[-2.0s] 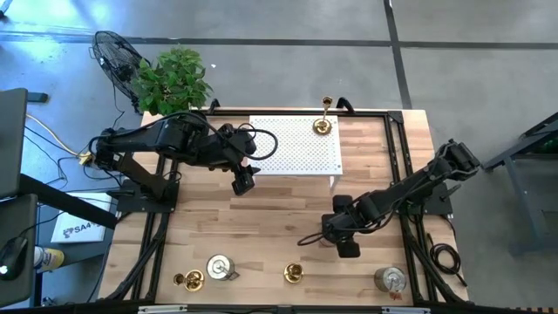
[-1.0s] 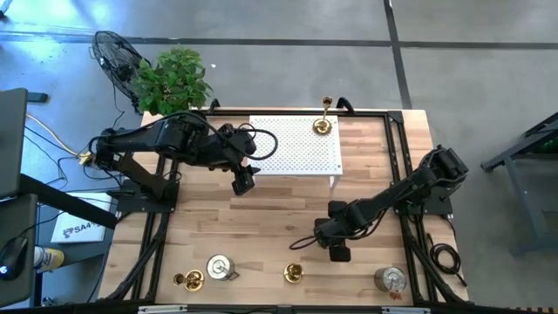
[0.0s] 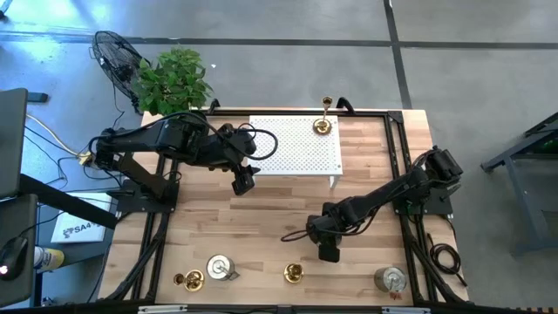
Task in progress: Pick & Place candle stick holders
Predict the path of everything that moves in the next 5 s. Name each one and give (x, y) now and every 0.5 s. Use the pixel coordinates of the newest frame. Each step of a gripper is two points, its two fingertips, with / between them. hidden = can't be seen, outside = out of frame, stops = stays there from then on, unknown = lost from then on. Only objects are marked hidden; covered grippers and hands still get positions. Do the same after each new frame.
glass jar with metal lid: hidden hidden hidden hidden (333, 180) (330, 161) (326, 155) stops
robot's left gripper: (253, 154)/(260, 170) (253, 154)/(260, 170) (254, 154)/(260, 170) (258, 156)/(263, 172) (265, 154)/(270, 170) stops
robot's right gripper: (321, 251)/(322, 230) (321, 250)/(323, 231) (330, 246)/(332, 226) (337, 226)/(340, 204) (328, 187)/(332, 164) (329, 170)/(333, 149) (323, 162)/(326, 142) (321, 158)/(325, 139) (319, 162)/(322, 143) stops

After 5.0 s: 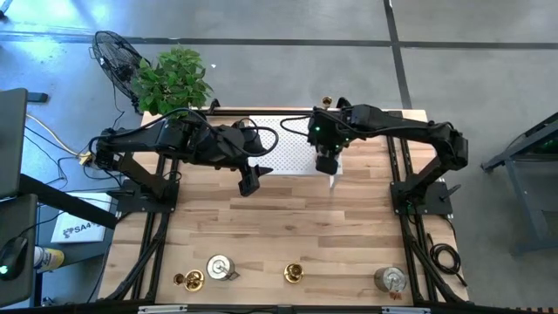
robot's left gripper: (268, 153)/(272, 170) (268, 153)/(272, 170) (267, 153)/(272, 170) (267, 163)/(269, 180) (248, 208)/(247, 223) (208, 229)/(213, 243) (195, 234)/(201, 250) (174, 252)/(170, 272) (173, 251)/(171, 270) (172, 277)/(171, 296) (169, 281)/(172, 300)
robot's right gripper: (317, 162)/(321, 141) (316, 161)/(320, 140) (315, 153)/(320, 132) (323, 143)/(329, 120) (336, 170)/(332, 142) (325, 202)/(317, 174) (308, 209)/(298, 180) (288, 225)/(281, 195) (287, 236)/(278, 206) (288, 238)/(278, 209) (290, 240)/(279, 211)

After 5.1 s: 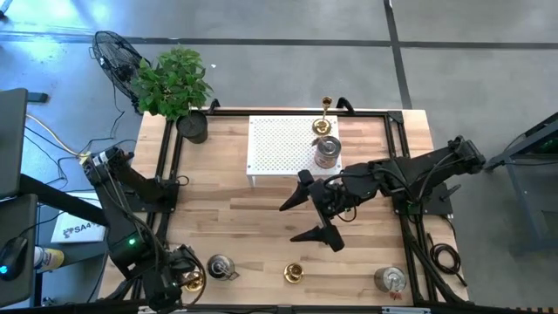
robot's left gripper: (169, 278)/(173, 296) (173, 272)/(183, 285) (168, 279)/(181, 291) (166, 276)/(180, 287) (168, 278)/(182, 289) stops

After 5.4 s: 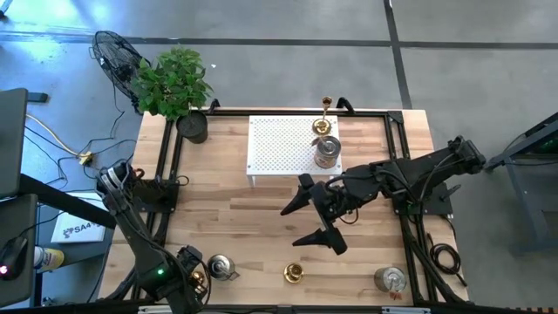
tall brass candlestick holder: (193, 282) (192, 283) (191, 284) (189, 284) (199, 278) (217, 257) (234, 221) (251, 185) (255, 144) (254, 120) (269, 114)
robot's left gripper: (174, 277)/(185, 286) (176, 278)/(183, 284) (175, 279)/(181, 285) (168, 280)/(175, 287) (175, 276)/(182, 283) (197, 266)/(203, 273) (218, 237)/(224, 243) (234, 181)/(240, 187) (234, 131)/(240, 136) (232, 112)/(237, 117) (244, 104)/(248, 110)
robot's right gripper: (292, 245)/(280, 216) (292, 245)/(280, 216) (293, 246)/(281, 217) (297, 254)/(283, 224) (313, 263)/(298, 231) (325, 272)/(309, 238) (336, 272)/(322, 238) (340, 262)/(330, 227) (336, 222)/(334, 188) (326, 201)/(329, 170) (322, 194)/(325, 164)

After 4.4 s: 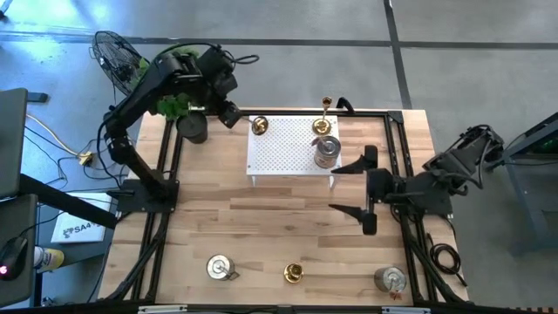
tall brass candlestick holder: (250, 121) (269, 114) (270, 113) (266, 115) (261, 110) (257, 113) (250, 122) (254, 123) (261, 120) (269, 142) (275, 157)
robot's left gripper: (231, 114)/(236, 119) (245, 105)/(249, 110) (253, 102)/(257, 108) (248, 106)/(252, 112) (240, 99)/(245, 105) (239, 101)/(244, 107) (229, 114)/(234, 120) (234, 116)/(238, 122) (239, 111)/(243, 118) (248, 131)/(250, 139) (256, 149)/(258, 157)
robot's right gripper: (328, 205)/(330, 173) (322, 195)/(325, 164) (322, 194)/(326, 165) (323, 195)/(326, 165) (323, 197)/(326, 168) (323, 198)/(326, 169) (322, 195)/(326, 166) (319, 191)/(324, 163) (305, 165)/(310, 138) (282, 161)/(286, 136) (271, 175)/(273, 150)

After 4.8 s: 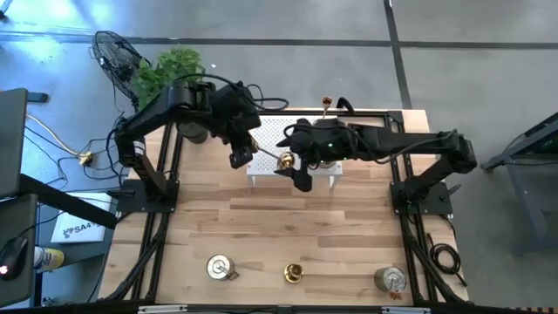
tall brass candlestick holder: (274, 155) (277, 159) (278, 162) (279, 162) (283, 150) (288, 129) (291, 113) (287, 111) (284, 113) (280, 117) (274, 120)
robot's left gripper: (253, 142)/(256, 150) (262, 146)/(264, 153) (262, 148)/(263, 156) (261, 149)/(263, 159) (261, 142)/(264, 156) (241, 108)/(247, 121) (232, 99)/(240, 110) (216, 82)/(227, 95) (214, 85)/(224, 100) stops
robot's right gripper: (273, 171)/(276, 146) (271, 175)/(272, 152) (270, 171)/(271, 162) (271, 168)/(271, 167) (277, 168)/(277, 168) (289, 127)/(289, 126) (282, 113)/(282, 113) (283, 108)/(284, 108) (285, 108)/(285, 107) (279, 113)/(280, 113) (272, 118)/(272, 118)

